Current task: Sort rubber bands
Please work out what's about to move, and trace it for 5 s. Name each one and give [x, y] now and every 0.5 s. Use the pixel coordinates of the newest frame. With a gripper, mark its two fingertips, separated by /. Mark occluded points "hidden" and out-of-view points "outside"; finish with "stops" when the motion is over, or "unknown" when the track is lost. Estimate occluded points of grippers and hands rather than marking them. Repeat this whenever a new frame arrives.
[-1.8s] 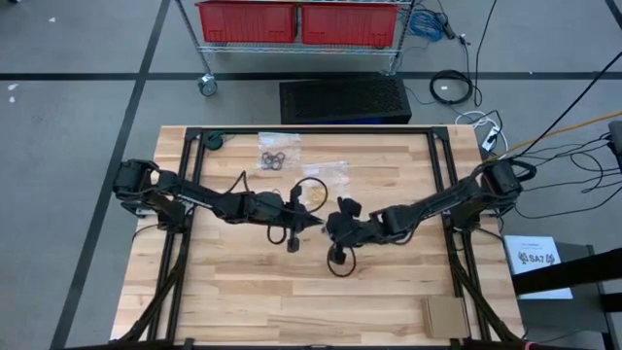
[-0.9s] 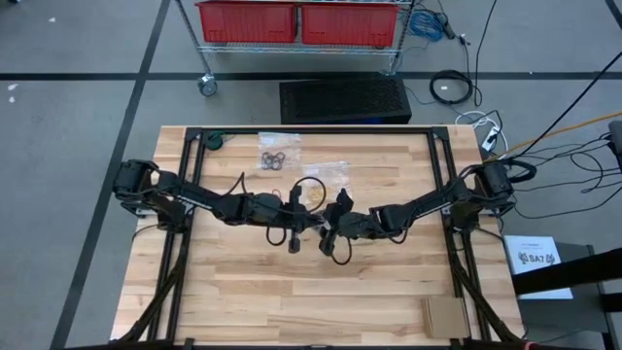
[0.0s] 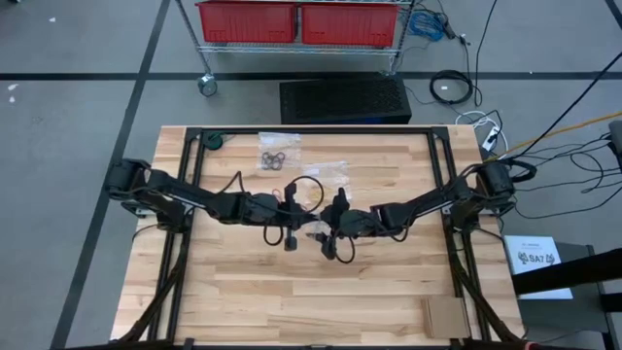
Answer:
clear plastic zip bag: [317, 227] [317, 226] [317, 225] [317, 222] [315, 220] [315, 220] [315, 213] [312, 204] [301, 190] [293, 182] [293, 182]
robot's left gripper: [319, 217]/[319, 217] [316, 214]/[316, 214] [312, 213]/[312, 213] [312, 213]/[312, 213] [312, 217]/[312, 217] [312, 217]/[312, 217] [311, 216]/[311, 216] [305, 202]/[305, 202] [288, 185]/[288, 185] [276, 178]/[276, 178] [275, 178]/[275, 178]
robot's right gripper: [307, 234]/[312, 220] [312, 233]/[316, 217] [315, 232]/[320, 216] [317, 226]/[321, 211] [314, 219]/[322, 204] [315, 221]/[322, 205] [327, 219]/[332, 202] [340, 225]/[345, 206] [318, 243]/[322, 224] [302, 223]/[309, 207] [298, 213]/[301, 207]

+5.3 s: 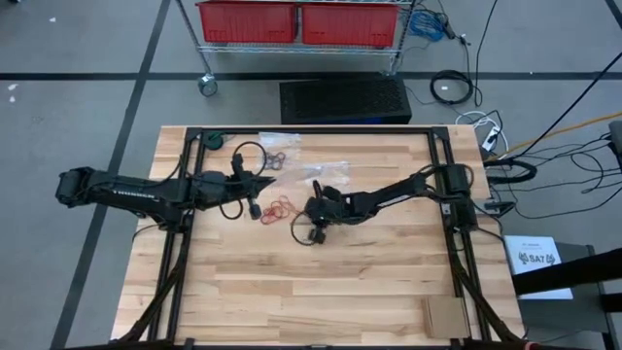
red rubber band: [301, 213] [316, 220] [330, 227] [339, 232] [339, 232] hidden hidden [319, 240] stops
robot's right gripper: [310, 217]/[310, 217] [346, 235]/[346, 235] [365, 246]/[365, 245] [369, 246]/[371, 239] [362, 228]/[362, 228] [337, 227]/[337, 227] [336, 241]/[338, 234] [325, 243]/[335, 232] [319, 241]/[330, 230] [323, 232]/[324, 231] [316, 222]/[316, 222]

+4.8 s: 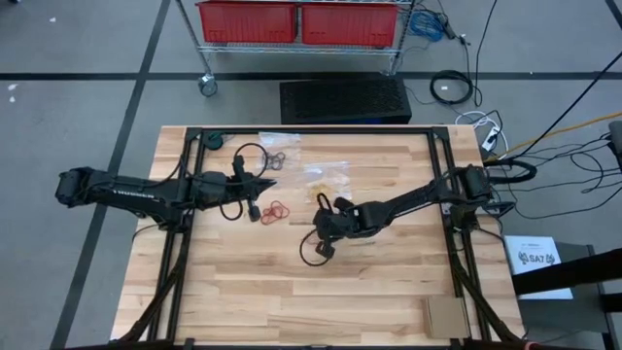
robot's right gripper: [320, 228]/[321, 228] [315, 226]/[315, 226] [318, 231]/[319, 228] [319, 240]/[317, 224] [315, 239]/[313, 224] [316, 237]/[316, 233] [310, 237]/[310, 237] [292, 213]/[292, 213] [293, 180]/[293, 180] [298, 176]/[298, 176] [293, 187]/[292, 179]

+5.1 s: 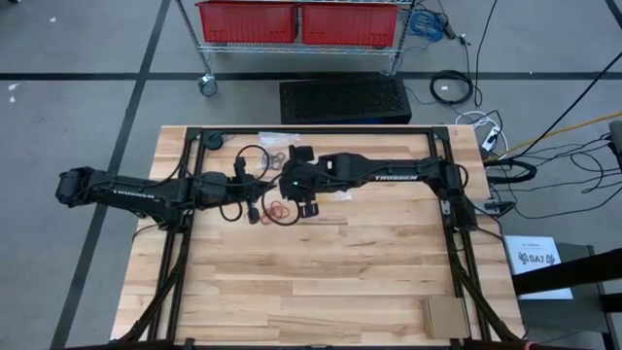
robot's right gripper: [292, 188]/[290, 178] [315, 193]/[315, 179] [330, 223]/[330, 211] [299, 232]/[300, 225] [277, 230]/[278, 221] [279, 214]/[280, 209] [277, 215]/[277, 215] [291, 219]/[291, 219] [286, 225]/[287, 220] [286, 226]/[289, 218] [290, 226]/[290, 225]

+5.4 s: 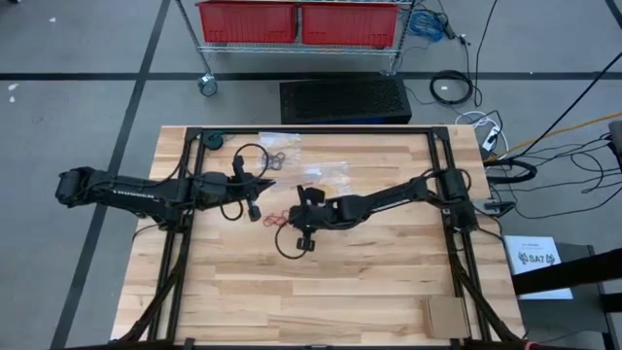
red rubber band: [289, 216] hidden hidden [319, 237] [322, 237] [324, 237] hidden hidden hidden [325, 238] hidden
robot's right gripper: [295, 220]/[295, 220] [301, 208]/[301, 208] [329, 222]/[329, 222] [332, 231]/[332, 231] [331, 237]/[331, 237] [325, 245]/[328, 235] [321, 242]/[329, 227] [333, 242]/[338, 233] [340, 238]/[340, 238] [320, 218]/[320, 218] [327, 238]/[327, 238]

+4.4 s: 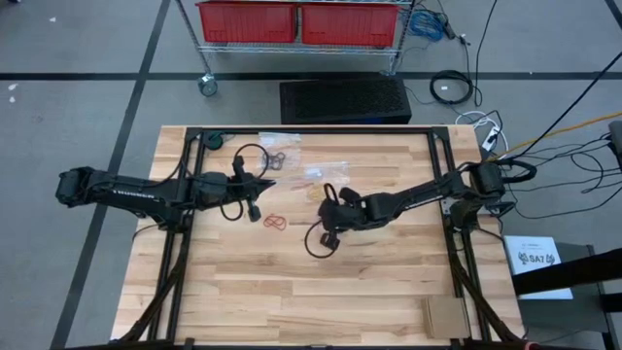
red rubber band: [325, 238] hidden hidden hidden hidden hidden hidden [306, 204] [294, 194] [287, 188] [288, 188]
robot's right gripper: [324, 219]/[324, 219] [326, 231]/[326, 231] [327, 246]/[329, 240] [325, 251]/[331, 237] [323, 250]/[332, 234] [326, 243]/[328, 239] [323, 233]/[323, 233] [304, 190]/[304, 190] [287, 175]/[287, 175] [293, 179]/[293, 179] [293, 187]/[295, 183]

